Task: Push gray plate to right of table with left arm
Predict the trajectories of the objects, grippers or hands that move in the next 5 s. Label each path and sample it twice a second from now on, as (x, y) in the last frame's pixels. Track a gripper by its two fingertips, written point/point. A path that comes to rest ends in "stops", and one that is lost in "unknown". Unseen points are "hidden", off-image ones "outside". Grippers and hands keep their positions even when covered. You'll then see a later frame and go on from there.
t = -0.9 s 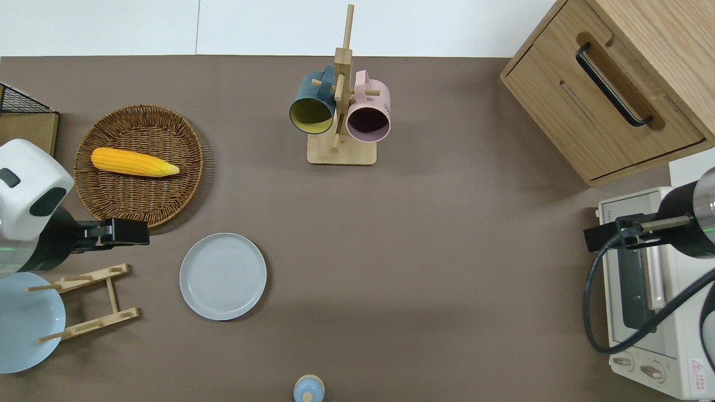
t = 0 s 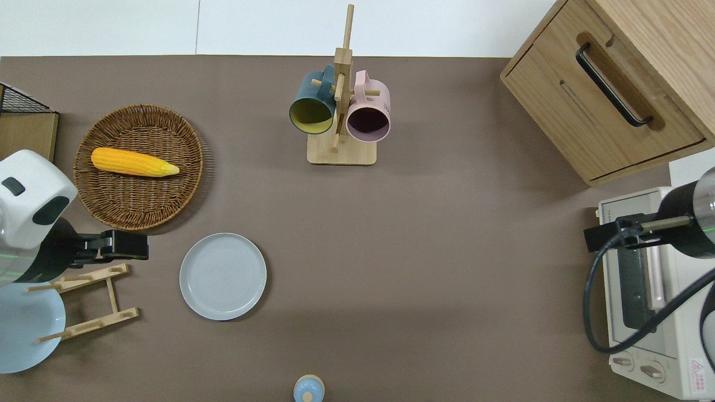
gray plate: (223, 276) (223, 276) (223, 276) (223, 276) (223, 276) (226, 275) (240, 272) (274, 272) (312, 272) (349, 272) (381, 273)
robot's left gripper: (145, 253)/(84, 262) (176, 266)/(125, 274) (189, 277)/(144, 286) (203, 274)/(163, 282) (204, 276)/(170, 283) (194, 280)/(185, 282) (194, 280)/(193, 281) (231, 281)/(230, 282) (275, 282)/(274, 282) (310, 284)/(309, 284) (345, 286)/(344, 286)

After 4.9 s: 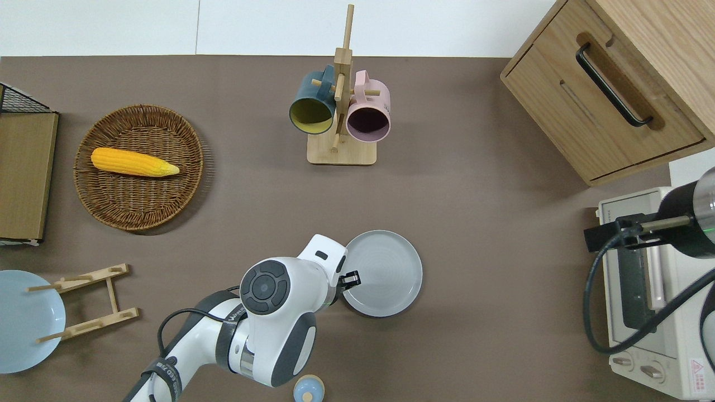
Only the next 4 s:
gray plate: (380, 274) (392, 272) (403, 271) stops
robot's left gripper: (342, 286)/(341, 286) (364, 285)/(362, 285) (381, 279)/(356, 288) (367, 282)/(329, 292) (297, 263)/(255, 273) (241, 250)/(196, 263) (187, 240)/(133, 252) (134, 246)/(73, 258) (132, 244)/(68, 255)

